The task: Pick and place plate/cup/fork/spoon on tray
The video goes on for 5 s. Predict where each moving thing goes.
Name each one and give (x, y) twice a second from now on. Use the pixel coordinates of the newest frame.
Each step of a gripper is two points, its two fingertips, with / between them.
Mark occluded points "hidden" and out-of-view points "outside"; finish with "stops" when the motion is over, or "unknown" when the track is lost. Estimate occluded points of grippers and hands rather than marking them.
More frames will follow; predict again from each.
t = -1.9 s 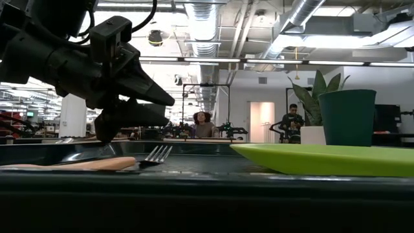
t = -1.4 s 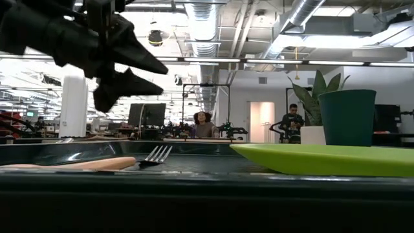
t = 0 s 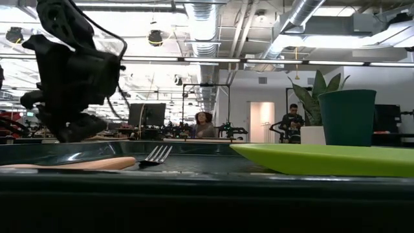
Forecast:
robot's left gripper: (65, 144)/(75, 151) (93, 143)/(105, 146) (119, 120)/(127, 123) (123, 102)/(129, 102) (108, 113)/(112, 112) (107, 123)/(108, 121) (102, 126)/(105, 125) (90, 137)/(96, 138) (110, 141)/(118, 140) (113, 139)/(115, 138) (92, 145)/(94, 145)

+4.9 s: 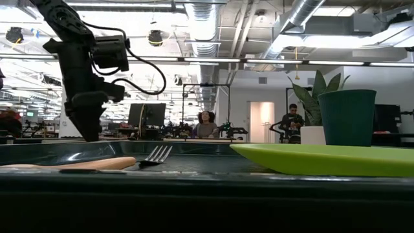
robot's left gripper: (92, 145)/(95, 145) (100, 143)/(102, 142) (100, 143)/(101, 141) (98, 148)/(98, 147) (108, 145)/(108, 145) (124, 136)/(124, 137) (116, 144)/(119, 144) (114, 147)/(116, 148) (121, 141)/(121, 141) (121, 140)/(121, 140) (125, 129)/(129, 131)

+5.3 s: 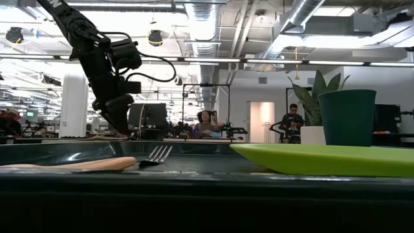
spoon with orange handle: (98, 138) (98, 138) (98, 138) (102, 138) (105, 138) (105, 138) (105, 138) (104, 136) (101, 132) (104, 133) (114, 137)
robot's left gripper: (123, 133)/(126, 135) (118, 143)/(121, 143) (114, 148)/(114, 148) (120, 144)/(120, 144) (135, 131)/(136, 131) (125, 135)/(131, 136) (129, 137)/(133, 137) (124, 139)/(131, 139) (118, 150)/(125, 152) (126, 149)/(126, 149) (138, 141)/(138, 141)

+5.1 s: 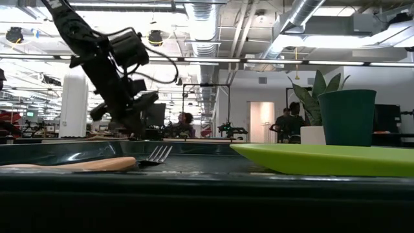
spoon with orange handle: (116, 138) (119, 138) (120, 138) (128, 110) (117, 67) (102, 71) (94, 103) (87, 123) (81, 125) (78, 128) (79, 133)
robot's left gripper: (141, 136)/(141, 136) (141, 134)/(148, 135) (141, 152)/(143, 153) (147, 134)/(147, 134) (154, 67)/(154, 67) (144, 59)/(144, 59) (163, 106)/(163, 106) (145, 116)/(145, 116) (143, 108)/(143, 108) (151, 117)/(151, 117) (151, 115)/(151, 115)

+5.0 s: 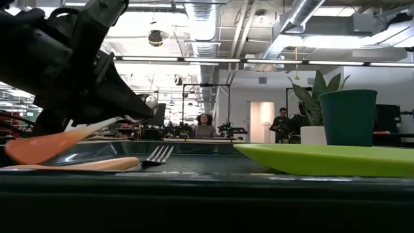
spoon with orange handle: (79, 133) (83, 131) (76, 125) (78, 133) (77, 136) (77, 140) (77, 143) (78, 148) (80, 152) (94, 156) (96, 159)
fork with orange handle: (107, 164) (107, 164) (107, 164) (107, 164) (108, 164) (108, 164) (108, 164) (108, 164) (108, 164) (98, 163) (96, 163)
dark green tray: (210, 172) (210, 172) (210, 172) (210, 172) (210, 172) (211, 172) (211, 172) (211, 172) (210, 172) (201, 172) (199, 172)
lime green plate: (334, 159) (334, 159) (334, 159) (334, 159) (335, 159) (335, 159) (335, 159) (335, 159) (335, 159) (326, 159) (323, 159)
robot's left gripper: (151, 115)/(151, 115) (153, 114)/(153, 114) (157, 112)/(157, 112) (156, 119)/(156, 118) (152, 125)/(152, 124) (155, 121)/(155, 121) (151, 128)/(151, 127) (139, 143)/(140, 142) (138, 147)/(141, 145) (132, 152)/(148, 139) (131, 106)/(145, 94)

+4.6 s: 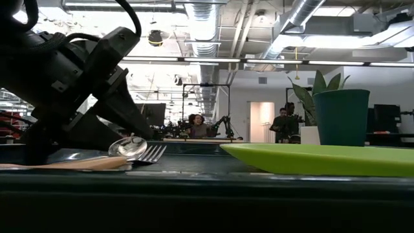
robot's left gripper: (131, 151)/(149, 137) (130, 89)/(143, 76) (124, 30)/(133, 18) (119, 26)/(127, 16) (119, 35)/(129, 27) (120, 37)/(129, 29) (120, 37)/(129, 30) (111, 12)/(117, 1) (93, 8)/outside (82, 52)/(87, 45) (83, 71)/(88, 60)
robot's right gripper: outside outside (193, 43)/(200, 56) (136, 99)/(145, 106) (68, 123)/(81, 130) (103, 154)/(112, 157) (99, 130)/(108, 134) (200, 27)/(198, 37) outside (329, 8)/(328, 16) (328, 37)/(327, 45)

